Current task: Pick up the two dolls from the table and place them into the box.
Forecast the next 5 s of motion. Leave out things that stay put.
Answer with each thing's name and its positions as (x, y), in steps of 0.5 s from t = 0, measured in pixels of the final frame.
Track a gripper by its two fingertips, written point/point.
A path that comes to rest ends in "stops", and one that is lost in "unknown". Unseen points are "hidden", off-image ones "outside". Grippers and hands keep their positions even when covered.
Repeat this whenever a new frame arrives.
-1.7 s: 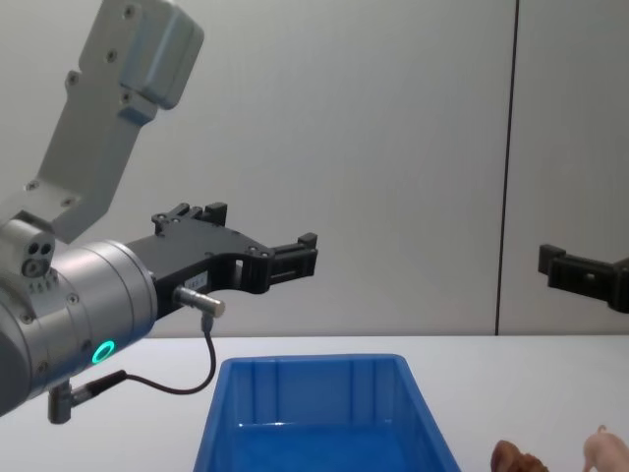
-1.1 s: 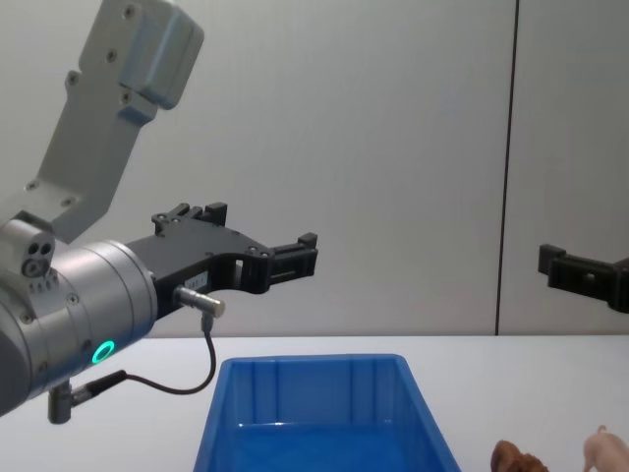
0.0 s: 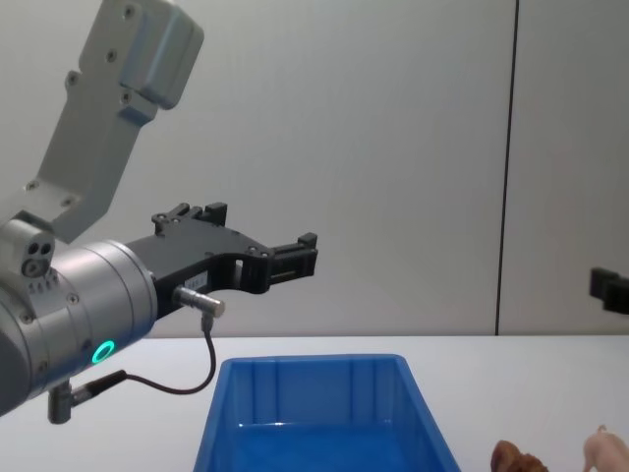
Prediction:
pink toy pig: (613, 458) (613, 458) (613, 458) (613, 458) (613, 458) (613, 452) (606, 424) (565, 345) (454, 303) (372, 387) (351, 451)
right gripper: (597, 281)/(627, 258) (592, 344)/(627, 318) (588, 407)/(627, 378) (584, 470)/(627, 438) outside outside (601, 453)/(626, 437) (556, 370)/(596, 356) (445, 329)/(485, 314) (347, 328)/(397, 309) (322, 336)/(391, 308)

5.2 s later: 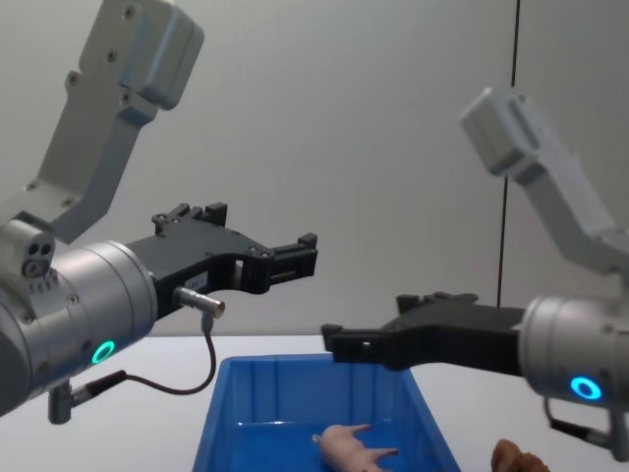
pink toy pig: (351, 452) (351, 452) (351, 452) (351, 452) (351, 452) (351, 452) (351, 452) (351, 452) (351, 452) (358, 452) (364, 451)
brown toy lion: (519, 468) (519, 468) (519, 468) (519, 468) (519, 468) (520, 469) (493, 422) (458, 362) (424, 303) (283, 438) (277, 443)
right gripper: (328, 336)/(405, 306) (410, 356)/(488, 324) (466, 395)/(548, 364) (483, 444)/(565, 411) (488, 468)/(569, 452) (507, 470)/(556, 469) (481, 426)/(525, 420) (444, 370)/(489, 356) (407, 313)/(453, 292) (360, 336)/(426, 309) (437, 353)/(510, 320)

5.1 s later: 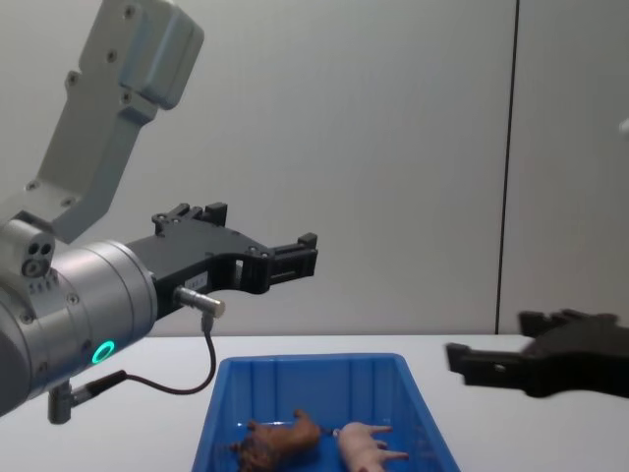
left gripper: (218, 210)/(309, 242) (213, 210)/(305, 243) (151, 237)/(243, 273) (101, 303)/(193, 337) (52, 369)/(143, 401) (9, 424)/(88, 454) (0, 434)/(28, 464) (0, 443)/(37, 470) (0, 447)/(33, 470) outside outside
right gripper: (453, 356)/(527, 323) (512, 374)/(585, 337) (529, 379)/(602, 341) (531, 380)/(604, 342) stops

